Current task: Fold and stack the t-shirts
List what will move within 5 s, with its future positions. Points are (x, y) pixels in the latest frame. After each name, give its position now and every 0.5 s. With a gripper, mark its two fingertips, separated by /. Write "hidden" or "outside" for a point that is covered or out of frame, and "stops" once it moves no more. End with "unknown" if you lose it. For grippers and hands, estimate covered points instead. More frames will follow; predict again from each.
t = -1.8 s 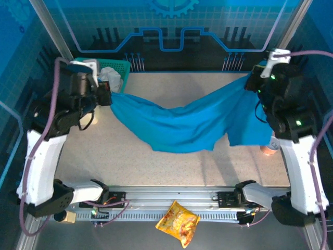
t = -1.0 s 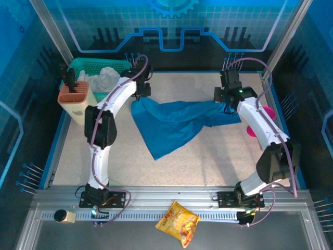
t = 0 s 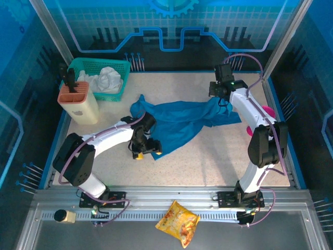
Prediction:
blue t-shirt: (178, 122) (178, 122) (178, 120) (186, 111) (180, 107) (180, 106) (179, 106) (177, 104) (176, 103) (179, 91) (181, 92)
robot's left gripper: (143, 157)/(158, 154) (149, 160)/(159, 158) (154, 156)/(155, 156) (152, 114)/(152, 114) (134, 113)/(134, 113) (135, 110)/(135, 109) (133, 107)/(133, 107) (132, 108)/(133, 108) (135, 93)/(135, 93) (135, 59)/(135, 59) (123, 51)/(124, 51)
robot's right gripper: (217, 90)/(217, 90) (218, 92)/(219, 92) (220, 97)/(220, 97) (220, 94)/(220, 94) (207, 81)/(216, 82) (219, 107)/(228, 107) (218, 121)/(226, 122) (222, 120)/(225, 121) (222, 98)/(223, 98) (237, 59)/(237, 59) (248, 48)/(248, 48)

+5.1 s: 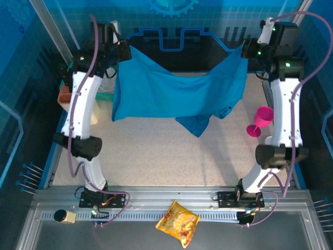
blue t-shirt: (181, 93) (180, 80) (190, 72) (188, 109) (186, 112) (184, 116) (183, 118) (183, 120) (183, 118) stops
robot's left gripper: (126, 50)/(126, 50) (131, 41)/(132, 41) (110, 38)/(110, 38) (133, 130)/(133, 130) (123, 140)/(123, 140) (122, 147)/(122, 147) (112, 149)/(128, 141) (109, 135)/(126, 127) (108, 135)/(126, 126) (109, 135)/(126, 126) (112, 135)/(129, 126)
robot's right gripper: (245, 45)/(245, 45) (235, 30)/(235, 30) (270, 33)/(270, 33) (217, 142)/(217, 142) (224, 154)/(224, 154) (227, 145)/(227, 145) (228, 158)/(233, 161) (217, 147)/(226, 149) (223, 136)/(228, 137) (214, 126)/(222, 126) (218, 146)/(223, 145)

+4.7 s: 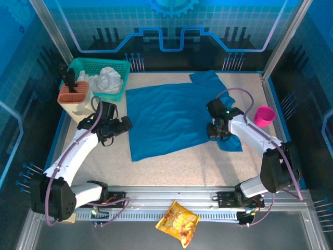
blue t-shirt: (182, 116) (182, 116) (183, 117) (183, 117) (183, 117) (183, 117) (183, 117) (183, 118) (182, 119) (180, 123) (180, 123)
robot's left gripper: (110, 134)/(127, 126) (113, 135)/(130, 126) (112, 136)/(130, 128) (116, 135)/(132, 128) (136, 142)/(140, 141) (135, 142)/(140, 140) (134, 141)/(144, 138) (140, 151)/(148, 148) (137, 149)/(146, 146) (122, 152)/(131, 149) (118, 139)/(131, 134)
robot's right gripper: (212, 134)/(222, 133) (220, 145)/(220, 145) (211, 142)/(212, 142) (211, 142)/(217, 141) (219, 159)/(219, 159) (234, 162)/(234, 162) (221, 155)/(221, 155) (217, 152)/(217, 152) (225, 166)/(225, 166) (234, 164)/(234, 164) (227, 145)/(227, 146)

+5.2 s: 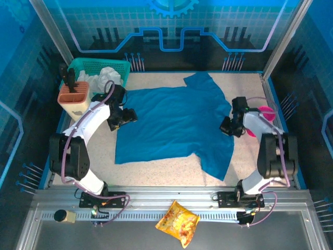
blue t-shirt: (180, 123) (181, 124) (185, 128) (185, 128) (186, 129) (186, 129) (186, 129) (186, 128) (187, 124) stops
robot's left gripper: (119, 127)/(133, 121) (121, 131)/(137, 125) (119, 128)/(135, 123) (126, 110)/(140, 105) (141, 104)/(148, 102) (148, 104)/(154, 103) (135, 105)/(143, 103) (136, 147)/(143, 145) (138, 137)/(144, 135) (142, 102)/(148, 101) (144, 111)/(147, 111)
robot's right gripper: (224, 132)/(224, 133) (227, 136)/(228, 136) (233, 141)/(233, 141) (234, 144)/(234, 145) (221, 96)/(221, 97) (212, 103)/(212, 104) (224, 117)/(224, 117) (221, 150)/(221, 150) (220, 135)/(220, 135) (221, 106)/(221, 106) (219, 108)/(219, 108)

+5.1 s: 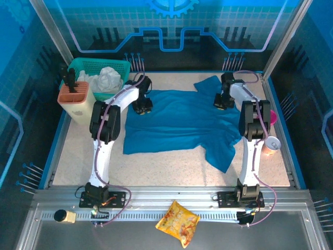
robot's left gripper: (144, 113)/(147, 112) (140, 128)/(143, 127) (138, 91)/(147, 89) (134, 98)/(141, 98) (133, 93)/(139, 93) (135, 97)/(141, 96) (138, 97)/(139, 97) (142, 92)/(142, 92) stops
robot's right gripper: (219, 109)/(220, 109) (222, 116)/(222, 116) (228, 116)/(228, 116) (228, 112)/(228, 112) (227, 119)/(227, 119) (226, 118)/(226, 119) (224, 110)/(227, 111) (220, 90)/(228, 91) (226, 100)/(226, 99) (228, 102)/(232, 103) (234, 95)/(240, 97)

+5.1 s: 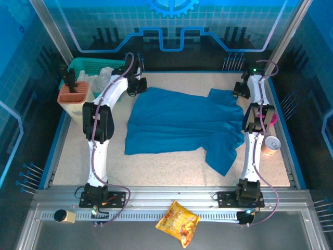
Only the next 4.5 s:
blue t-shirt: (189, 126) (189, 126) (189, 125) (189, 125) (195, 120) (202, 115) (190, 154) (183, 130) (183, 121) (183, 119)
robot's left gripper: (143, 91)/(144, 91) (143, 90)/(144, 90) (143, 90)/(144, 90) (143, 89)/(143, 89) (125, 61)/(125, 61) (78, 78)/(78, 78) (74, 92)/(74, 92) (119, 76)/(119, 76) (135, 86)/(135, 86) (132, 78)/(133, 78)
robot's right gripper: (235, 96)/(241, 98) (235, 96)/(239, 97) (233, 97)/(233, 97) (234, 90)/(234, 90) (257, 49)/(257, 49) (320, 77)/(321, 77) (322, 82)/(323, 82) (237, 50)/(237, 50) (217, 75)/(218, 75) (224, 74)/(224, 74)

